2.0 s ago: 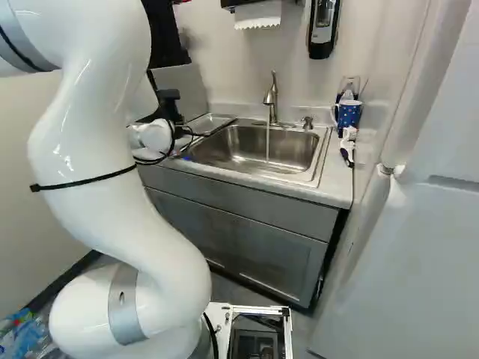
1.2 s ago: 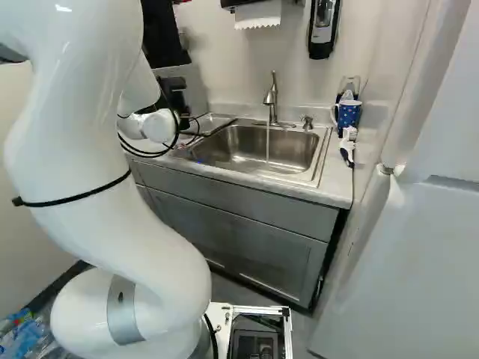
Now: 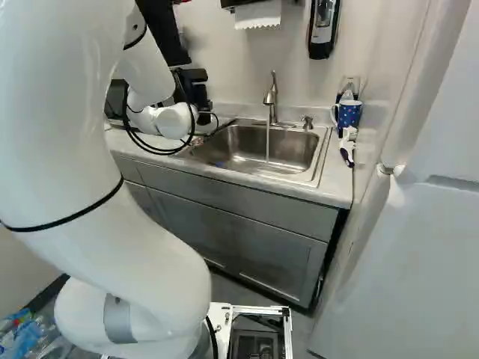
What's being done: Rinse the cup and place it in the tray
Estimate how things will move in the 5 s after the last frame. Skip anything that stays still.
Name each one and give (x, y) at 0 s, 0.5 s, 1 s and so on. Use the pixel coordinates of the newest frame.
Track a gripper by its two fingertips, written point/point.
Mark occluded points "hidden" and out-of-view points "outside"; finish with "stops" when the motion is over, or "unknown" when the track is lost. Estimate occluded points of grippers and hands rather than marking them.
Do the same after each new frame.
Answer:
dark blue cup: (201, 107) (213, 106) (224, 111) (235, 117) (247, 124) (259, 133) (266, 138) stops
black robot gripper: (194, 106)/(210, 105) (205, 105)/(222, 105) (216, 111)/(234, 110) (228, 117)/(245, 116) (239, 124)/(257, 125) (250, 133)/(268, 134) (258, 138)/(275, 140) stops

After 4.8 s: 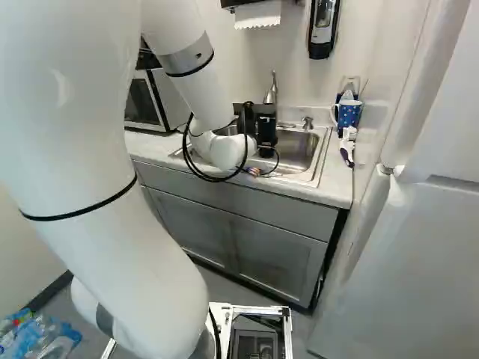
dark blue cup: (266, 138) (266, 138) (266, 138) (266, 138) (266, 138) (266, 138) (266, 138) (266, 138) (266, 138) (262, 139) (252, 137)
black robot gripper: (258, 138)/(275, 140) (258, 138)/(275, 140) (258, 138)/(275, 140) (258, 138)/(275, 140) (258, 138)/(275, 140) (258, 138)/(275, 140) (258, 138)/(275, 140) (258, 138)/(275, 140) (258, 138)/(275, 140) (254, 139)/(271, 140) (244, 137)/(261, 138)

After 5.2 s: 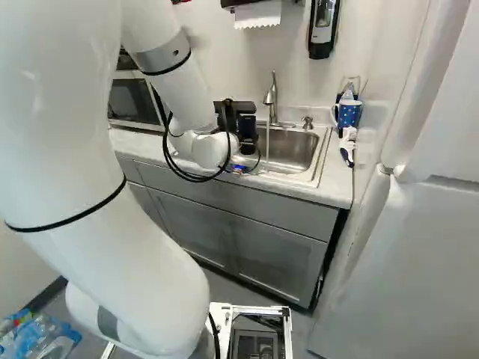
dark blue cup: (247, 135) (235, 127) (225, 120) (220, 119) (216, 117) (217, 117) (219, 117) (220, 118) (221, 120) stops
black robot gripper: (239, 135)/(257, 136) (228, 127)/(245, 126) (217, 120)/(235, 120) (212, 118)/(230, 118) (209, 116)/(226, 118) (210, 114)/(226, 121) (213, 111)/(225, 124) (217, 111)/(225, 126) (219, 111)/(223, 128) (222, 113)/(222, 130) (225, 114)/(220, 131)

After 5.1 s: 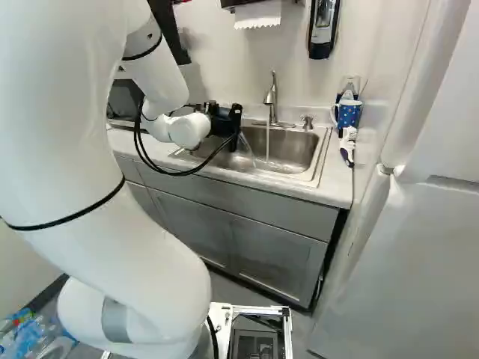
black robot gripper: (226, 114)/(220, 132) (228, 117)/(217, 132) (229, 119)/(216, 132) (229, 119)/(216, 132) (229, 118)/(216, 132) (227, 116)/(218, 132) (224, 113)/(221, 131) (221, 112)/(223, 130) (218, 111)/(224, 127) (215, 111)/(225, 125) (212, 112)/(226, 123)

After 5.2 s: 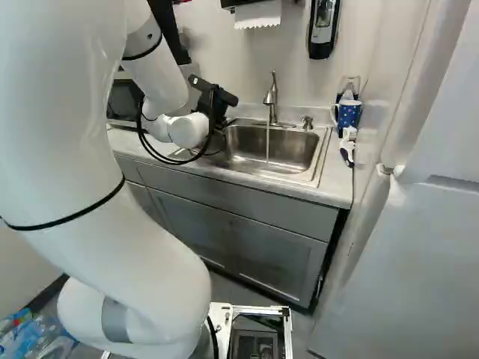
dark blue cup: (217, 117) (216, 117) (216, 117) (216, 117) (216, 117) (215, 115) (213, 111) (211, 111) (210, 112) stops
black robot gripper: (211, 113)/(226, 122) (209, 116)/(226, 119) (208, 117)/(226, 116) (208, 118)/(226, 114) (208, 118)/(226, 114) (208, 116)/(225, 113) (206, 112)/(224, 109) (204, 111)/(221, 109) (202, 112)/(218, 110) stops

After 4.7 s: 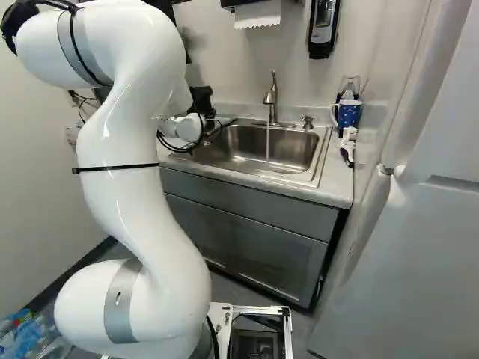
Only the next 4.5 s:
black robot gripper: (198, 113)/(215, 111) (199, 114)/(216, 112) (196, 114)/(219, 112) (191, 114)/(223, 111) (189, 108)/(222, 105) (187, 102)/(220, 99) (186, 97)/(219, 94) (187, 92)/(219, 90) (192, 86)/(225, 84) (198, 79)/(231, 77)

